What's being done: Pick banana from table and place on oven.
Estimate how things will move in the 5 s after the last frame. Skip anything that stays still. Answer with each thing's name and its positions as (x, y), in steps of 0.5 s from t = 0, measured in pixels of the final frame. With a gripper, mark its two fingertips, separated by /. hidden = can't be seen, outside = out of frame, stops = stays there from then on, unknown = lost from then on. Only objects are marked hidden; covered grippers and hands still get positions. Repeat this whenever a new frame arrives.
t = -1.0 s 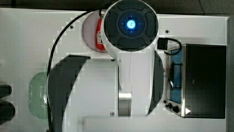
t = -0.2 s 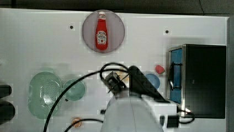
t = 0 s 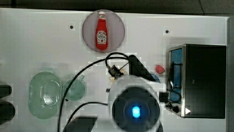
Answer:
peeled yellow banana: (120, 77) (120, 77) (120, 77) hidden hidden hidden hidden hidden (154, 67) hidden (211, 89)
gripper: (133, 93)/(118, 74) (131, 86)/(120, 71) (129, 82)/(119, 70) (125, 89)/(116, 77) (127, 82)/(121, 75) (124, 81)/(121, 76) (125, 77)/(121, 72) (132, 75)/(125, 67) (161, 70)/(155, 62) (205, 85)/(200, 79) (227, 96)/(218, 86)

